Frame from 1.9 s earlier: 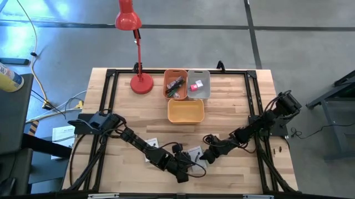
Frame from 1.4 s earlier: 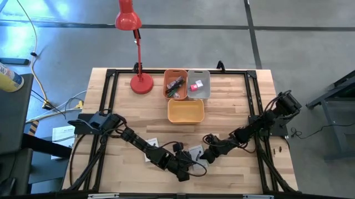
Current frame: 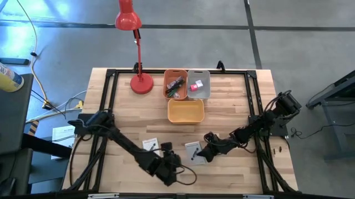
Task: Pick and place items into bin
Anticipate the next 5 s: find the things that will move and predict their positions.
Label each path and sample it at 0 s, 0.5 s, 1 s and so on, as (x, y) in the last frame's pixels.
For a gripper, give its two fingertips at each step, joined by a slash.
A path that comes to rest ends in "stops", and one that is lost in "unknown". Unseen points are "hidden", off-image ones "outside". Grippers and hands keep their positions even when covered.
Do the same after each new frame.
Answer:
white product box: (195, 153) (185, 142) (188, 127) (191, 112) (192, 104) (183, 107) (185, 107) (189, 109) stops
robot's left gripper: (179, 157)/(180, 163) (161, 159)/(163, 165) (159, 160)/(161, 165) (160, 159)/(162, 165) (160, 159)/(162, 164) stops
robot's right gripper: (197, 155)/(198, 154) (188, 143)/(188, 143) (184, 121)/(183, 121) (191, 109)/(191, 108) (195, 105)/(195, 105) (185, 108)/(186, 108) (187, 108)/(188, 107) (188, 109)/(190, 109) stops

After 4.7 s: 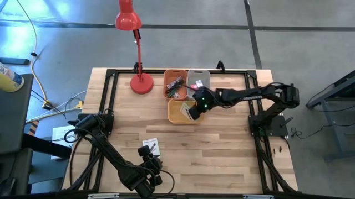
white product box: (151, 150) (151, 150) (151, 150) (151, 150) (151, 150) (151, 150) (151, 150) (151, 150) (151, 150) (156, 151) (162, 152)
robot's left gripper: (160, 156)/(162, 162) (160, 156)/(162, 161) (160, 157)/(163, 163) (160, 157)/(162, 162) (161, 155)/(163, 161) (161, 155)/(163, 161) (150, 152)/(152, 158) (143, 160)/(146, 165) (141, 151)/(144, 156) (146, 152)/(149, 156) (167, 153)/(169, 158)
robot's right gripper: (190, 112)/(191, 111) (191, 111)/(191, 110) (188, 114)/(189, 113) (187, 114)/(188, 112) (187, 108)/(188, 105) (183, 107)/(183, 102) (177, 129)/(177, 123) (169, 146)/(170, 142) (168, 148)/(169, 144) (170, 155)/(171, 150) (179, 145)/(180, 139)

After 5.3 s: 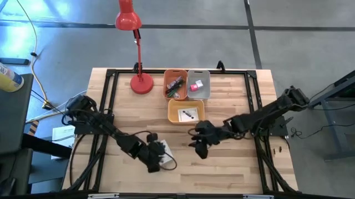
white product box: (163, 152) (164, 153) (168, 154) (173, 154) (173, 154) (175, 155) (180, 158) (180, 158) (181, 156) (185, 145) (185, 142)
robot's left gripper: (165, 151)/(166, 156) (155, 144)/(155, 149) (166, 145)/(166, 151) (164, 141)/(164, 146) (161, 142)/(162, 148) (164, 152)/(164, 157) (173, 157)/(173, 162) (176, 165)/(174, 171) (181, 169)/(178, 174) (189, 153)/(188, 159) (179, 142)/(178, 148)
robot's right gripper: (190, 144)/(191, 139) (193, 156)/(194, 152) (194, 157)/(195, 153) (197, 160)/(198, 155) (198, 159)/(200, 155) (199, 161)/(201, 157) (201, 163)/(203, 159) (204, 166)/(206, 162) (204, 166)/(206, 162) (205, 166)/(207, 162) (205, 159)/(207, 155)

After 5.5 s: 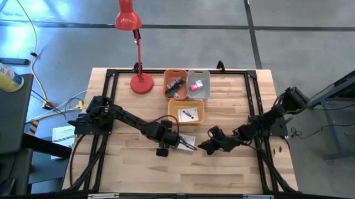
robot's left gripper: (169, 137)/(169, 142) (176, 139)/(176, 144) (179, 138)/(178, 143) (180, 139)/(179, 144) (179, 140)/(178, 145) (179, 140)/(178, 145) (178, 140)/(177, 145) stops
robot's right gripper: (198, 147)/(201, 145) (200, 146)/(202, 145) (201, 145)/(204, 143) (199, 145)/(202, 143) (199, 145)/(202, 144) (197, 145)/(200, 144) (195, 144)/(198, 143) (194, 143)/(197, 142) (187, 144)/(191, 143) (187, 142)/(188, 142) (187, 141)/(188, 141)

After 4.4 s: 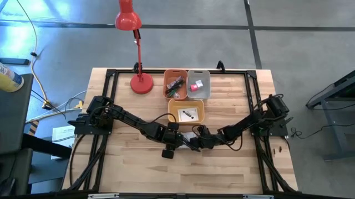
white product box: (189, 140) (187, 139) (187, 139) (192, 127) (197, 114) (193, 113) (190, 111) (189, 110) (188, 110) (185, 111) (182, 112)
robot's left gripper: (178, 139)/(177, 144) (178, 138)/(177, 143) (173, 134)/(172, 139) (163, 134)/(163, 140) (161, 140)/(162, 146) (160, 142)/(161, 149) (160, 142)/(161, 148) stops
robot's right gripper: (187, 142)/(189, 142) (187, 142)/(188, 141) (187, 143)/(188, 142) (189, 140)/(190, 139) (199, 119)/(200, 118) (193, 113)/(194, 113) (190, 114)/(191, 114) stops

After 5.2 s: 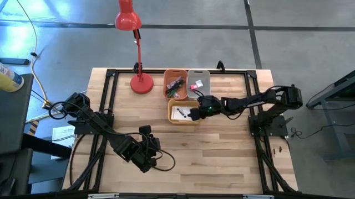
robot's left gripper: (159, 140)/(160, 146) (164, 138)/(165, 144) (176, 130)/(175, 137) (187, 119)/(186, 126) (169, 107)/(169, 114) (154, 104)/(155, 110) (139, 105)/(141, 112) (135, 105)/(136, 111) (136, 108)/(137, 114) (133, 103)/(135, 109) (139, 111)/(139, 117)
robot's right gripper: (188, 115)/(190, 115) (190, 108)/(191, 106) (213, 101)/(213, 99) (228, 104)/(228, 101) (232, 109)/(232, 107) (235, 106)/(234, 104) (233, 108)/(233, 106) (230, 114)/(229, 112) (229, 114)/(228, 112) (227, 111)/(227, 109) (225, 112)/(225, 110)

